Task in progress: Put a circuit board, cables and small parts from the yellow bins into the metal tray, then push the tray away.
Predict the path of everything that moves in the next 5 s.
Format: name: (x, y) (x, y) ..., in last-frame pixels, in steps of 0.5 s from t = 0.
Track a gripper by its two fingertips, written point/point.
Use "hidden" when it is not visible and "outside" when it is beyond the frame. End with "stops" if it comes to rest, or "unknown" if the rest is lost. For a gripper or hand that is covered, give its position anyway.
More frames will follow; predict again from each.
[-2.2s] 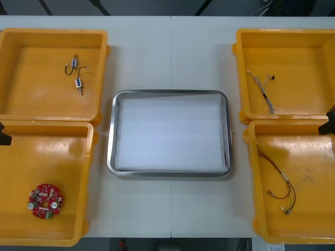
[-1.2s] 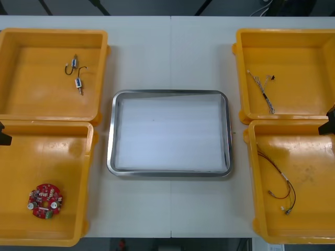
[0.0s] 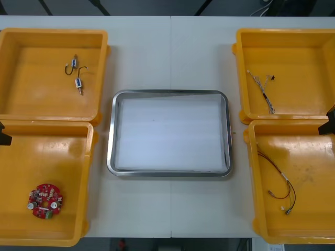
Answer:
left gripper: (4, 127)/(11, 141) (4, 127)/(11, 141) (4, 127)/(11, 141) (4, 129)/(11, 142) (2, 139)/(8, 151) (1, 147)/(7, 156) (0, 158)/(7, 166) (6, 173)/(6, 182) (17, 185)/(4, 197) (27, 196)/(14, 209) (33, 200)/(21, 213)
right gripper: (319, 131)/(327, 115) (319, 131)/(327, 115) (319, 131)/(327, 115) (318, 133)/(326, 117) (314, 143)/(320, 130) (309, 159)/(317, 151) (299, 173)/(308, 173) (284, 182)/(293, 187) (278, 183)/(288, 186) (277, 184)/(287, 185) (282, 180)/(288, 183)

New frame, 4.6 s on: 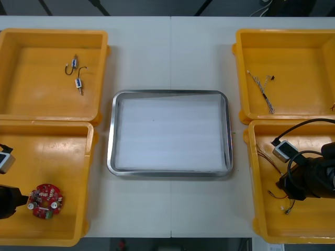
red round circuit board: (46, 201) (46, 201) (46, 201) (46, 201) (46, 200) (46, 200) (46, 199) (41, 190) (19, 169) (4, 147) (9, 134)
red, black and yellow cable: (281, 180) (284, 179) (291, 175) (305, 166) (315, 158) (316, 148) (317, 138) (317, 131) stops
left gripper: (29, 198)/(15, 211) (35, 201)/(23, 213) (39, 204)/(29, 215) (41, 208)/(32, 216) (40, 208)/(34, 214) (40, 206)/(34, 212) (39, 204)/(35, 210) (33, 194)/(30, 199) outside outside outside
right gripper: (278, 184)/(286, 185) (283, 179)/(289, 182) (294, 171)/(297, 176) (312, 162)/(315, 168) (324, 156)/(327, 162) (325, 146)/(329, 152) (327, 135)/(331, 141) (328, 129)/(332, 135) stops

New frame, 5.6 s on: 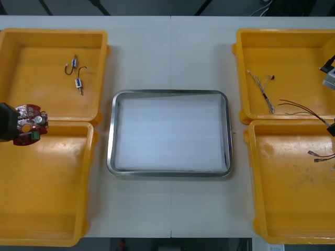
red round circuit board: (27, 125) (60, 129) (94, 132) (128, 135) (132, 140) (136, 145) stops
red, black and yellow cable: (317, 131) (317, 131) (317, 131) (317, 131) (317, 131) (317, 131) (317, 131) (317, 131) (314, 134) (295, 135) (254, 139)
left gripper: (18, 118)/(17, 126) (52, 125)/(50, 132) (86, 132)/(84, 137) (120, 139)/(118, 143) (125, 143)/(122, 148) (130, 148)/(126, 153) (134, 144)/(124, 151) (135, 132)/(115, 142) (89, 99)/(63, 110) (38, 78)/(10, 87) outside
right gripper: (328, 129)/(332, 135) (328, 129)/(332, 135) (328, 129)/(332, 135) (328, 129)/(332, 135) (328, 129)/(332, 135) (328, 129)/(332, 135) (328, 129)/(332, 135) (328, 129)/(332, 135) (323, 131)/(327, 137) (302, 132)/(306, 137) (262, 133)/(266, 138)

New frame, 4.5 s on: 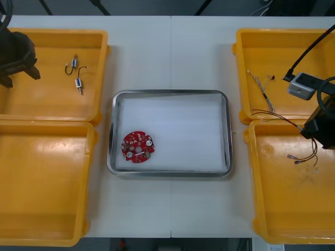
red, black and yellow cable: (295, 135) (254, 139) (222, 144) (205, 151) (194, 155) stops
small solenoid with hooked wire: (72, 64) (72, 64) (72, 64) (72, 64) (72, 64) (72, 64) hidden hidden hidden hidden (57, 58)
left gripper: (38, 78)/(10, 87) outside outside outside (58, 43)/(40, 52) (75, 56)/(62, 61) (79, 62)/(68, 65) (80, 64)/(69, 66) (78, 63)/(70, 65) (74, 61)/(68, 63) (66, 57)/(60, 59)
right gripper: (302, 132)/(306, 137) (262, 133)/(266, 138) (231, 138)/(234, 142) (212, 145)/(215, 149) (199, 149)/(202, 153) (197, 145)/(202, 153) (212, 134)/(221, 142) (244, 110)/(260, 112) (276, 86)/(292, 85) (292, 82)/(307, 79) (290, 88)/(302, 86)

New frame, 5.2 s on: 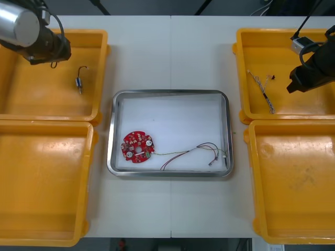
gray twisted cable: (264, 92) (264, 92) (264, 92) (264, 92) (264, 92) (265, 91) (267, 84) (275, 81) (282, 77) (289, 73) (268, 74)
small solenoid with hooked wire: (57, 58) (36, 60) (40, 68) (64, 68) (108, 89) (126, 108) (134, 113) (135, 114) (136, 115) stops
left gripper: (62, 56)/(56, 58) (43, 59)/(36, 61) (48, 66)/(39, 68) (72, 67)/(63, 69) (114, 87)/(106, 89) (131, 105)/(125, 108) (139, 110)/(132, 112) (142, 110)/(132, 113) (144, 109)/(131, 114) (147, 109)/(130, 115) (114, 80)/(93, 87)
right gripper: (288, 90)/(300, 89) (265, 96)/(276, 95) (261, 96)/(271, 96) (258, 97)/(267, 98) (260, 98)/(265, 98) (263, 95)/(266, 98) (266, 87)/(270, 92) (274, 82)/(278, 86) (282, 77)/(286, 81) (290, 72)/(294, 76) (268, 74)/(273, 78)

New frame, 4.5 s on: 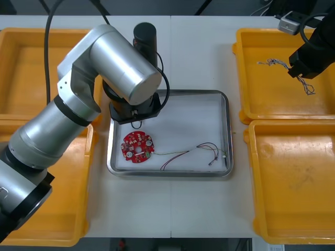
gray twisted cable: (289, 73) (268, 74) (245, 78) (219, 92) (197, 105) (188, 117) (186, 119) stops
small solenoid with bent wire: hidden hidden (79, 81) (79, 81) (79, 81) (79, 81) (79, 81) (79, 81) (78, 81) (66, 79) (49, 67)
left gripper: (147, 109)/(130, 115) (114, 80)/(93, 87) (85, 57)/(62, 66) (76, 64)/(55, 70) (71, 70)/(52, 75) (84, 75)/(68, 79) (86, 80)/(72, 83) (84, 83)/(75, 86) (81, 84)/(75, 86) (70, 82)/(63, 84) (54, 68)/(46, 71)
right gripper: (290, 72)/(294, 76) (268, 74)/(273, 78) (246, 78)/(251, 82) (223, 92)/(228, 95) (203, 105)/(209, 108) (194, 117)/(199, 120) (201, 115)/(212, 115) (214, 106)/(233, 105) (241, 88)/(261, 90) (274, 96)/(293, 100) (301, 109)/(320, 115)

